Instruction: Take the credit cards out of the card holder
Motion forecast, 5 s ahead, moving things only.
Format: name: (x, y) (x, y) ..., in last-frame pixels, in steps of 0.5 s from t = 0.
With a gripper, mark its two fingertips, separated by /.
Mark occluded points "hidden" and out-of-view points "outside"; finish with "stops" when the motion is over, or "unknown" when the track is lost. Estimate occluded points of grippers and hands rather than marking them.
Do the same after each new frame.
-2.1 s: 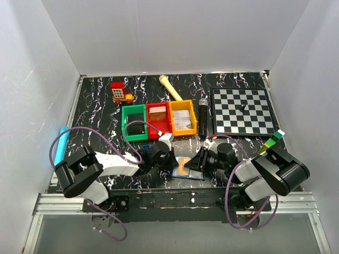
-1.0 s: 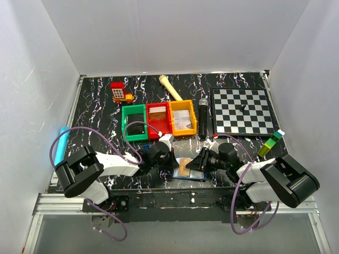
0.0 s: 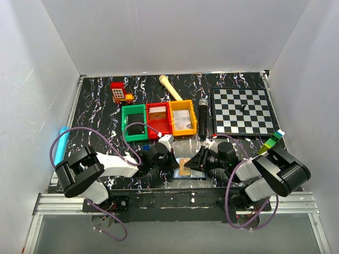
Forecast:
robot's right gripper: (184, 164)/(187, 166) (184, 164)/(187, 166) (184, 163)/(187, 165) (185, 162)/(187, 164) (186, 163)/(188, 164) (188, 163)/(189, 164) (189, 162)/(190, 163) (190, 162)/(191, 162) (191, 162)/(191, 162) stops

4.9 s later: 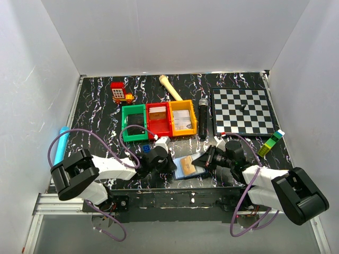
robot's left gripper: (176, 167)/(176, 167) (174, 168)/(177, 169) (182, 168)/(185, 168) (184, 168)/(185, 169) (186, 169)/(186, 169) (186, 169)/(186, 169) (184, 169)/(184, 169) (182, 169)/(182, 169) stops

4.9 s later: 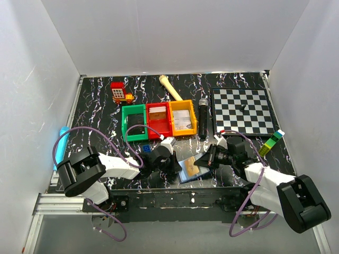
gold credit card: (192, 166) (193, 165) (195, 165) (196, 163) (197, 160) (199, 158) (197, 162) (191, 171) (189, 173) (187, 170) (183, 159)
robot's left gripper: (181, 169)/(181, 169) (181, 169)/(181, 169) (181, 169)/(181, 169) (181, 169)/(181, 169) (180, 167)/(184, 168) (171, 157)/(185, 161) (165, 140)/(176, 147) (179, 155)/(182, 166) (181, 163)/(182, 169) (183, 170)/(183, 170) (177, 156)/(177, 156)
robot's right gripper: (195, 162)/(195, 162) (197, 161)/(197, 161) (198, 160)/(198, 160) (199, 159)/(199, 159) (201, 157)/(201, 157) (203, 154)/(203, 154) (198, 158)/(198, 158) (191, 165)/(191, 165) (188, 167)/(188, 167) (187, 168)/(188, 165) (190, 155)/(194, 150)

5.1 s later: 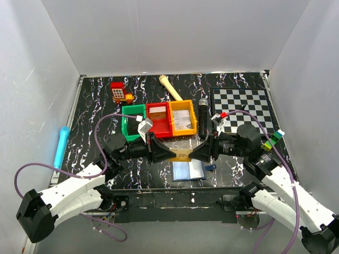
gold credit card: (181, 155) (181, 153) (182, 152) (183, 159) (183, 164) (183, 164) (183, 164) (183, 164) (183, 163) (182, 161) (169, 142)
robot's left gripper: (176, 154)/(176, 154) (177, 150)/(177, 150) (172, 142)/(176, 151) (178, 142)/(179, 151) (181, 154)/(180, 161) (182, 157)/(181, 160) (183, 156)/(182, 159) (184, 156)/(183, 158) (184, 157)/(184, 158) (183, 157)/(183, 157) (170, 140)/(170, 140)
robot's right gripper: (189, 154)/(193, 150) (188, 149)/(189, 147) (189, 152)/(189, 152) (190, 160)/(190, 160) (190, 161)/(190, 161) (190, 161)/(190, 161) (190, 161)/(190, 161) (190, 162)/(190, 162) (190, 162)/(190, 162) (190, 162)/(191, 157) (195, 158)/(199, 152)

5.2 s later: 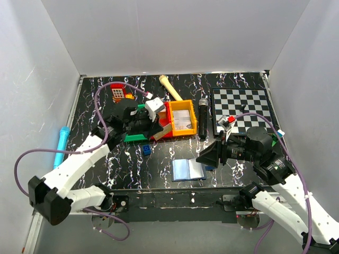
gold credit card: (162, 132) (157, 123) hidden hidden hidden hidden hidden hidden hidden hidden hidden
robot's left gripper: (164, 129)/(164, 129) (158, 120)/(158, 120) (159, 119)/(159, 119) (161, 119)/(161, 119) (160, 116)/(160, 116) (161, 118)/(161, 118) (161, 117)/(161, 117) (161, 118)/(161, 118) (161, 117)/(161, 117) (160, 116)/(160, 117) (159, 113)/(160, 114)
robot's right gripper: (196, 159)/(200, 153) (198, 162)/(201, 156) (196, 164)/(199, 159) (195, 164)/(198, 159) stops

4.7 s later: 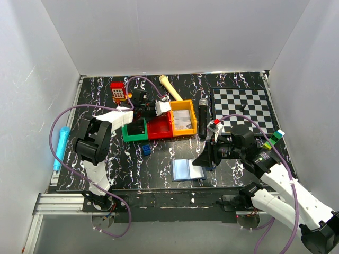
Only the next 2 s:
robot's left gripper: (160, 115)/(160, 116) (159, 113)/(160, 114) (158, 108)/(159, 110) (157, 103)/(158, 106) (133, 78)/(149, 88)

